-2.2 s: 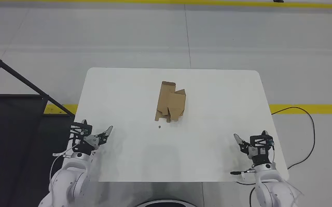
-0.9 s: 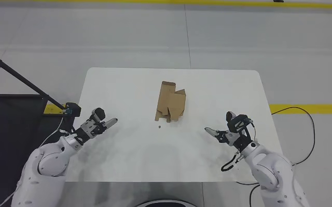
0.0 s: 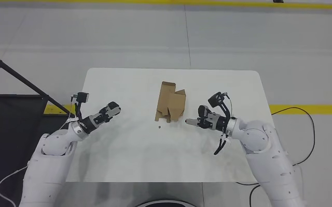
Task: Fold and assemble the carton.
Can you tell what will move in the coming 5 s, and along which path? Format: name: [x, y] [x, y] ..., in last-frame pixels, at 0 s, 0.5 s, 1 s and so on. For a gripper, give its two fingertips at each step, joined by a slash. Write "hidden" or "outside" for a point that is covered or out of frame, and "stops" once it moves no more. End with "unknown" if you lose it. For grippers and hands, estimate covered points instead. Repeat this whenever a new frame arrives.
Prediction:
robot's left gripper: [117, 105]/[119, 109] [119, 105]/[119, 108] [115, 102]/[112, 104] [115, 102]/[112, 104] [115, 102]/[112, 104] [115, 102]/[112, 104] [117, 103]/[114, 102] [117, 101]/[115, 100] [123, 102]/[120, 100] [135, 100]/[131, 103] [137, 101]/[133, 105]
robot's right gripper: [186, 122]/[200, 109] [181, 116]/[196, 109] [175, 107]/[189, 107] [171, 106]/[185, 107] [171, 105]/[182, 107] [175, 105]/[176, 105] [178, 103]/[178, 103] [182, 109]/[182, 109] [182, 109]/[182, 109] [185, 113]/[185, 113] [184, 114]/[184, 114]

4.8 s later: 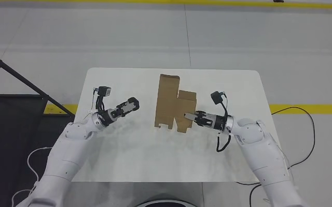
robot's left gripper: [137, 101]/[133, 105] [146, 101]/[142, 106] [156, 103]/[155, 113] [162, 106]/[161, 114] [164, 111]/[164, 111] [160, 104]/[160, 104] [160, 102]/[160, 102] [168, 105]/[168, 105] [171, 106]/[171, 106] [162, 93]/[159, 98] [159, 88]/[153, 96]
robot's right gripper: [184, 114]/[184, 114] [183, 115]/[183, 115] [184, 115]/[184, 115] [182, 116]/[182, 116] [182, 116]/[182, 116] [192, 117]/[190, 108] [198, 119]/[192, 109] [194, 119]/[189, 109] [189, 111]/[189, 110] [192, 113]/[192, 113] [192, 119]/[192, 119]

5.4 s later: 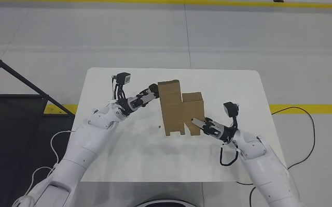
brown cardboard carton: [181, 109] [181, 110] [180, 110] [179, 110] [178, 110] [177, 109] [176, 107] [176, 105] stops
robot's left gripper: [159, 88]/[153, 96] [162, 88]/[156, 97] [165, 88]/[163, 94] [166, 88]/[165, 93] [166, 91]/[166, 91] [166, 90]/[166, 90] [164, 88]/[164, 88] [166, 86]/[166, 86] stops
robot's right gripper: [191, 119]/[191, 118] [191, 119]/[191, 119] [191, 119]/[191, 119] [190, 119]/[190, 119] [190, 119]/[189, 119] [190, 119]/[190, 118] [206, 123]/[204, 108] [196, 127]/[209, 108] [194, 128]/[210, 106] [184, 130]/[205, 107] [177, 132]/[197, 108]

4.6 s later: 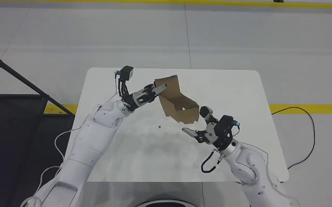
brown cardboard carton: [177, 102] [177, 103] [176, 104] [175, 106] [175, 107] [178, 108] [181, 107] [183, 109] [186, 110] [184, 110] [181, 109]
robot's left gripper: [166, 84]/[166, 84] [167, 84]/[167, 84] [168, 84]/[168, 84] [169, 86]/[169, 86] [172, 88]/[172, 88] [175, 89]/[175, 89] [178, 87]/[178, 87] [181, 90]/[181, 90] [187, 89]/[186, 90] stops
robot's right gripper: [182, 130]/[203, 107] [176, 133]/[197, 108] [171, 136]/[192, 110] [168, 137]/[190, 110] [168, 137]/[189, 110] [175, 136]/[196, 110] [179, 137]/[198, 111] [180, 138]/[198, 111] [185, 153]/[200, 118] [184, 164]/[196, 125] [177, 163]/[189, 124]

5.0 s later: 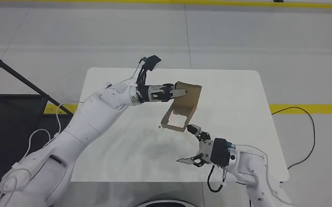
brown cardboard carton: [181, 109] [182, 109] [183, 109] [183, 108] [180, 105] [178, 102] [177, 100] [177, 99] [177, 101] [176, 104] [176, 106]
robot's left gripper: [187, 91]/[187, 91] [186, 92]/[186, 92] [187, 93]/[187, 93] [182, 83]/[181, 83] [176, 79]/[176, 79] [176, 76]/[175, 76] [169, 71]/[169, 71] [170, 71]/[169, 71] [170, 76]/[170, 76] [172, 78]/[172, 78] [174, 79]/[173, 79]
robot's right gripper: [177, 163]/[189, 124] [185, 159]/[199, 123] [179, 157]/[194, 121] [186, 152]/[202, 117] [194, 147]/[209, 116] [194, 145]/[210, 114] [198, 142]/[219, 114] [197, 141]/[219, 114] [195, 139]/[220, 113] [188, 134]/[216, 113] [188, 127]/[207, 114]

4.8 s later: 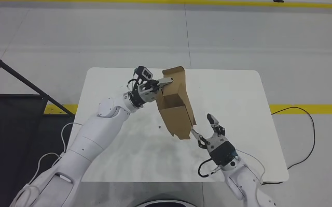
brown cardboard carton: [176, 106] [176, 106] [176, 107] [176, 107] [177, 106] [178, 108] [179, 110] [181, 109] [181, 109] [179, 111] [182, 110]
robot's left gripper: [173, 79]/[173, 78] [174, 80]/[174, 80] [174, 79]/[173, 79] [173, 78]/[173, 77] [175, 79]/[174, 79] [175, 79]/[174, 79] [178, 86]/[166, 70] [158, 76]/[138, 58] [150, 71]/[127, 55] [150, 74]/[125, 62] [153, 84]/[137, 79]
robot's right gripper: [188, 130]/[211, 113] [188, 125]/[205, 114] [189, 126]/[205, 116] [185, 131]/[202, 119] [185, 129]/[203, 117] [194, 122]/[194, 122] [197, 121]/[198, 120] [201, 118]/[201, 118] [201, 118]/[201, 118] [201, 120]/[201, 120] [202, 118]/[203, 118]

